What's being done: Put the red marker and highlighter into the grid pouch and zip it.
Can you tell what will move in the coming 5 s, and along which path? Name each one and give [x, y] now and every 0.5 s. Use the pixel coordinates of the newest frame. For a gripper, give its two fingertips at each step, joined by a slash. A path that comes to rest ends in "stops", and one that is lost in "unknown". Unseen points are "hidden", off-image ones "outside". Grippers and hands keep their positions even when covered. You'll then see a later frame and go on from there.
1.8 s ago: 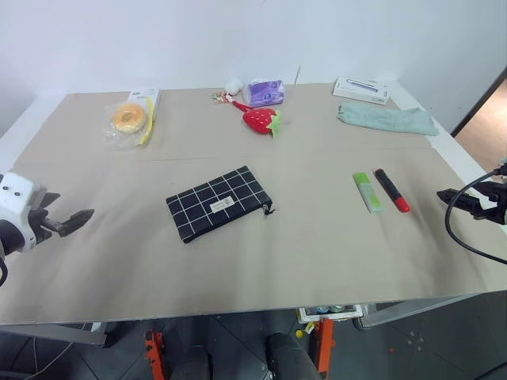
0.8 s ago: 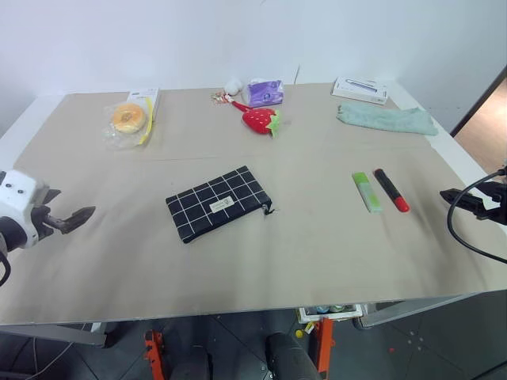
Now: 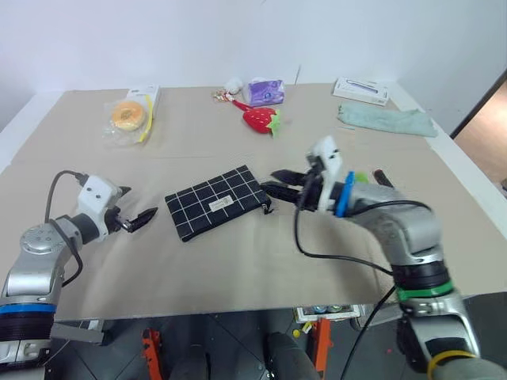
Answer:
black grid pouch: [219, 204] [216, 206] [213, 208] [215, 210] [218, 210] [218, 208] [222, 205] [230, 203] [233, 201] stops
left gripper: [132, 188]/[158, 207] [141, 191]/[160, 218] [151, 193]/[163, 228] [172, 204]/[171, 236] [191, 203]/[188, 225] [200, 208]/[198, 218] [206, 211]/[204, 216] [214, 209]/[212, 215] [218, 207]/[216, 213] stops
right gripper: [270, 174]/[257, 186] [253, 186]/[245, 197] [237, 198]/[233, 208] [237, 200]/[233, 210] [237, 201]/[233, 211] [237, 201]/[233, 211] [276, 194]/[259, 204] [286, 203]/[268, 209] [275, 212]/[265, 217] [275, 213]/[270, 218] [286, 213]/[271, 217]

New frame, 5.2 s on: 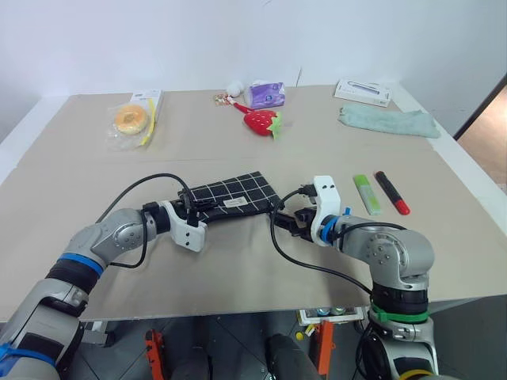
black grid pouch: [232, 197] [237, 195] [238, 195] [233, 192] [237, 189] [233, 187] [227, 190] [238, 188] [240, 189] [241, 186] [241, 185]
left gripper: [219, 203]/[217, 209] [224, 202]/[223, 207] [224, 201]/[223, 207] [223, 196]/[223, 203] [228, 189]/[227, 196] [228, 185]/[227, 192] [228, 184]/[227, 191] [230, 189]/[229, 195] stops
right gripper: [294, 212]/[270, 215] [269, 203]/[254, 217] [277, 203]/[274, 208] [253, 211]/[250, 214] [272, 203]/[269, 206] [256, 206]/[253, 209] [229, 200]/[226, 203] [251, 201]/[248, 204] [247, 205]/[243, 208] [265, 197]/[257, 205] [270, 196]/[255, 212]

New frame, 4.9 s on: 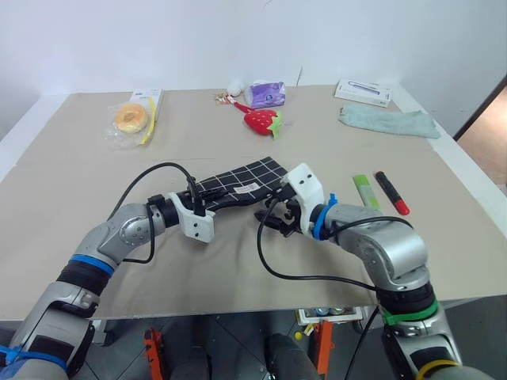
black grid pouch: [241, 185] [241, 184] [240, 184] [238, 187] [236, 187] [235, 189] [245, 192] [248, 189] [251, 177] [253, 170] [253, 169]
left gripper: [229, 191]/[228, 197] [229, 191]/[228, 197] [229, 191]/[228, 197] [228, 190]/[228, 196] [229, 186]/[228, 192] [232, 182]/[232, 188] [233, 194]/[233, 200] [233, 190]/[234, 196] [234, 179]/[235, 186] [233, 174]/[234, 180] [232, 173]/[234, 179]
right gripper: [271, 196]/[254, 214] [268, 195]/[260, 204] [266, 196]/[262, 200] [263, 200]/[258, 206] [259, 204]/[255, 208] [243, 208]/[240, 212] [245, 208]/[241, 212] [267, 199]/[256, 207] [312, 181]/[289, 194] [359, 174]/[340, 193] [398, 190]/[379, 200]

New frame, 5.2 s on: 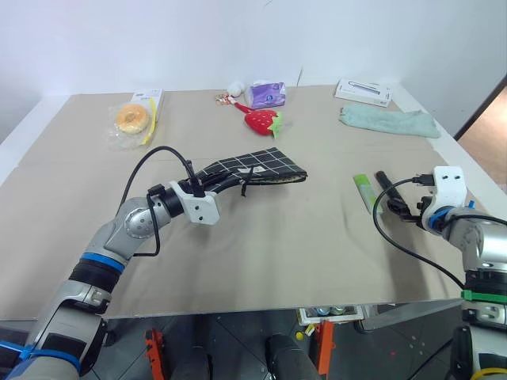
black grid pouch: [253, 169] [253, 167] [253, 165] [253, 168] [255, 168] [256, 169] [262, 174] [268, 182] [271, 187] [284, 190] [289, 194]
red and black marker: [392, 193] [386, 165] [361, 153] [317, 180] [311, 181] [303, 185] [286, 183] [280, 182] [273, 184] hidden [288, 193]
left gripper: [232, 173]/[234, 179] [232, 169]/[233, 175] [232, 165]/[234, 171] [234, 164]/[236, 170] [235, 165]/[237, 171] [237, 165]/[239, 172] [243, 170]/[244, 176] [248, 177]/[250, 181] [256, 184]/[257, 189] [266, 184]/[268, 188] [262, 181]/[264, 185]
right gripper: [410, 199]/[387, 203] [402, 175]/[385, 182] [378, 161]/[370, 171] [337, 179]/[331, 191] [331, 180]/[326, 192] [324, 183]/[318, 196] [305, 178]/[300, 191] [298, 176]/[295, 190] [288, 177]/[285, 196] [283, 170]/[278, 211] [313, 156]/[308, 203]

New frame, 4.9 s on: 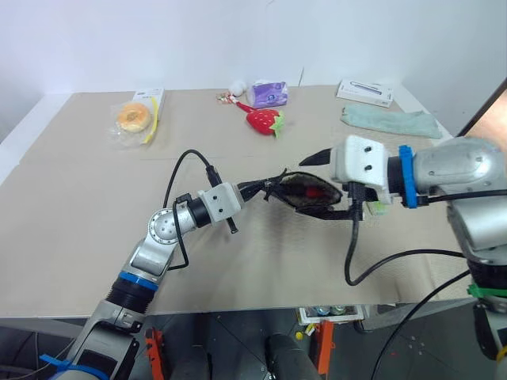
black grid pouch: [294, 190] [287, 188] [284, 181] [283, 180] [283, 180] [283, 180] [279, 180] [270, 180] [275, 180] [274, 180] [270, 179]
red and black marker: [295, 190] [285, 188] [282, 181] [281, 180] [281, 180] [280, 180] [277, 182] [268, 184] [272, 184] [275, 185] hidden
green highlighter: [368, 195] [368, 195] [368, 195] [358, 194] [341, 193] [325, 192] [303, 182] [282, 179] [286, 179] [287, 180] [279, 176]
left gripper: [263, 181]/[265, 185] [260, 177]/[261, 181] [257, 172]/[258, 176] [256, 171]/[257, 175] [256, 170]/[257, 174] [256, 170]/[257, 173] [254, 169]/[255, 173] [246, 166]/[248, 170] [249, 167]/[252, 171] stops
right gripper: [299, 165]/[295, 211] [340, 173]/[330, 205] [373, 194]/[357, 208] [369, 198]/[357, 207] [356, 192]/[348, 205] [343, 187]/[339, 204] [320, 176]/[316, 192] [296, 171]/[292, 188] [303, 171]/[299, 189] [303, 172]/[299, 190] [289, 169]/[286, 187]

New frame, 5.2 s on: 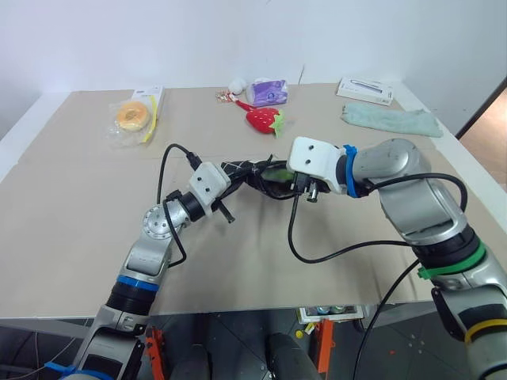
black grid pouch: [269, 179] [288, 178] stops
green highlighter: [276, 175] [285, 183] [285, 184] [285, 186] [285, 187] stops
right gripper: [284, 167]/[280, 185] [280, 150]/[275, 190] [277, 151]/[270, 181] [263, 164]/[259, 177] [261, 163]/[257, 174] [262, 159]/[255, 179] [259, 163]/[254, 175] [257, 165]/[255, 170] [258, 163]/[254, 175] [261, 160]/[254, 180] [261, 157]/[253, 183]

